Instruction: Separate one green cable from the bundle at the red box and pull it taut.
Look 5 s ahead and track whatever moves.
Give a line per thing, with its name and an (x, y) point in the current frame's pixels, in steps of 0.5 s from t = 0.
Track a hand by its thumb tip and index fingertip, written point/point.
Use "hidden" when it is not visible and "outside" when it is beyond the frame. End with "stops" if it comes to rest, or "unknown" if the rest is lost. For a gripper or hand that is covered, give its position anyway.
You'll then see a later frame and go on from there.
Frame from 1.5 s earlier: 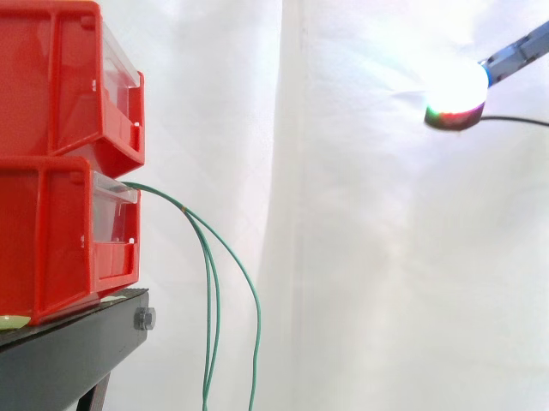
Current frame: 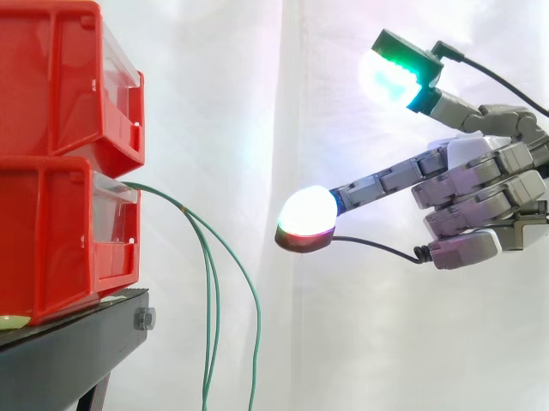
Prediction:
green cable with yellow tape: (243, 269) (243, 269) (243, 269) (243, 269) (246, 268) (237, 268) (224, 267) (211, 266) (199, 272) (196, 275) (192, 279)
plain green cable: (213, 264) (213, 264) (213, 264) (213, 264) (214, 263) (211, 262) (206, 260) (202, 259) (196, 260) (195, 263) (189, 265)
plain green cable: (208, 265) (208, 265) (208, 265) (208, 265) (208, 265) (205, 265) (202, 265) (200, 265) (193, 269) (191, 272) (188, 272)
five-fingered robot hand: (371, 66)/(287, 218) (350, 72)/(258, 232) (328, 79)/(229, 245) (306, 86)/(200, 259) (296, 89)/(173, 264) (296, 80)/(162, 259) (299, 67)/(155, 252) (301, 54)/(149, 245) (303, 66)/(152, 250) (297, 102)/(138, 272) (297, 97)/(121, 279)

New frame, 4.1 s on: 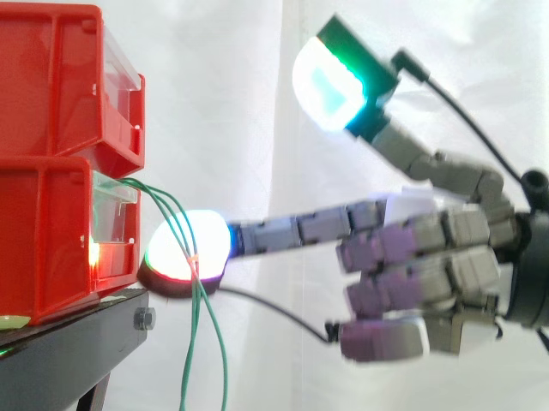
green cable with yellow tape: (196, 274) (196, 276) (191, 280) (199, 274) (207, 269) (217, 263) (227, 258) (242, 251) (263, 239) (273, 228) (282, 216)
plain green cable: (195, 260) (195, 264) (188, 265) (199, 267) (210, 268) (221, 262) (231, 257) (245, 249) (265, 239) (276, 228) (286, 212)
plain green cable: (191, 271) (191, 272) (187, 272) (197, 273) (206, 272) (217, 266) (227, 260) (241, 253) (261, 242) (272, 232) (281, 214)
five-fingered robot hand: (303, 69)/(153, 252) (296, 110)/(134, 277) (297, 93)/(118, 279) (299, 118)/(121, 314) (301, 134)/(126, 339) (306, 122)/(139, 325) (311, 109)/(153, 311) (319, 95)/(171, 296) (331, 79)/(198, 281) (339, 63)/(211, 270) (350, 40)/(218, 253)

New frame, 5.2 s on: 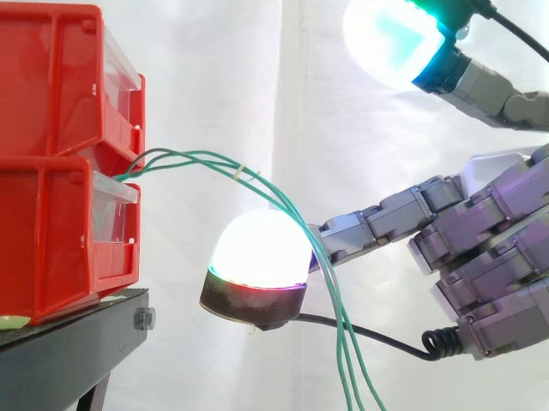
green cable with yellow tape: (287, 212) (284, 210) (281, 208) (281, 207) (280, 207) (286, 203) (308, 189) (322, 187) (313, 192) (314, 198) (305, 214)
plain green cable: (291, 205) (288, 199) (286, 195) (286, 195) (286, 194) (289, 191) (300, 181) (299, 185) (297, 187) (300, 193) (298, 208)
plain green cable: (287, 205) (285, 201) (284, 198) (283, 197) (283, 197) (286, 194) (296, 185) (297, 186) (292, 190) (294, 196) (294, 209)
five-fingered robot hand: (355, 29)/(222, 244) (358, 29)/(226, 249) (361, 28)/(228, 252) (360, 28)/(228, 252) (359, 29)/(227, 252) (355, 39)/(230, 243) (341, 79)/(257, 221) (346, 100)/(280, 211) (341, 101)/(271, 219) (340, 106)/(271, 226) (347, 127)/(283, 258)

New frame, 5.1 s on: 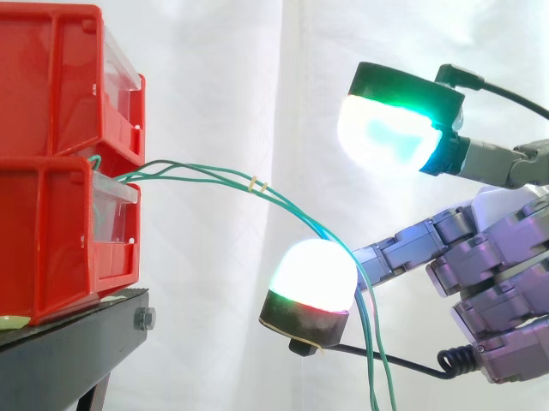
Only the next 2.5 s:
green cable with yellow tape: (302, 218) (300, 218) (230, 245) (139, 286) (144, 286) (150, 285)
plain green cable: (298, 212) (296, 210) (294, 197) (293, 189) (290, 188) (288, 188)
plain green cable: (293, 212) (293, 212) (289, 195) (287, 189) stops
five-fingered robot hand: (348, 132)/(286, 266) (347, 134)/(285, 269) (335, 103)/(257, 244) (332, 92)/(251, 229) (335, 95)/(253, 229) (338, 98)/(256, 230)

